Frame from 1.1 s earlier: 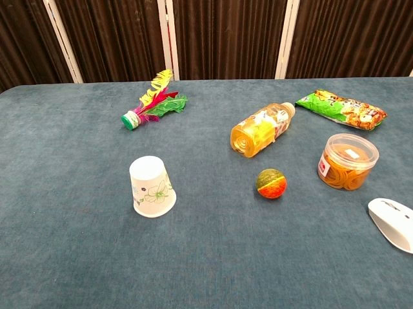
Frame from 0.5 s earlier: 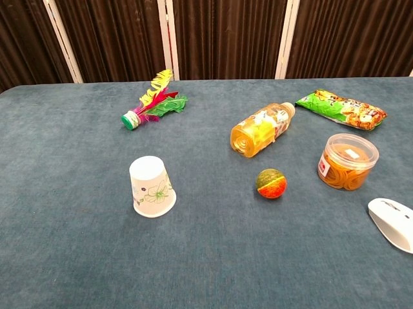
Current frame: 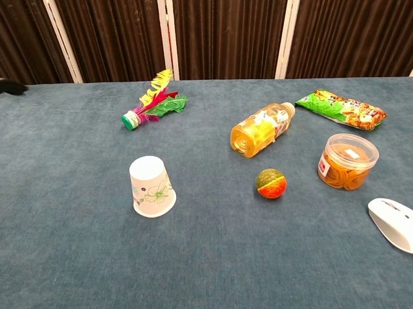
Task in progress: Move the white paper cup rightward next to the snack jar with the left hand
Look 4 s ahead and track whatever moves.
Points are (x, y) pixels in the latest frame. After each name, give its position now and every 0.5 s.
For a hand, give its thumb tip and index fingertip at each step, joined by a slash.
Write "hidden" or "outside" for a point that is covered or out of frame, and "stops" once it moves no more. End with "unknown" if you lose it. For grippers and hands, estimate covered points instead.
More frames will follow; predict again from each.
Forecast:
white paper cup: (152, 187) (152, 187) (152, 187) (149, 188) (169, 164) (233, 141) (278, 159) (287, 178) (290, 179)
left robot hand: (0, 153)/(27, 89) (79, 171)/(122, 101) (121, 188)/(156, 129) (142, 189)/(160, 154) (166, 163)/(179, 132) (233, 140)/(243, 107) (283, 159)/(292, 126) (276, 174)/(291, 131) (221, 156)/(243, 96)

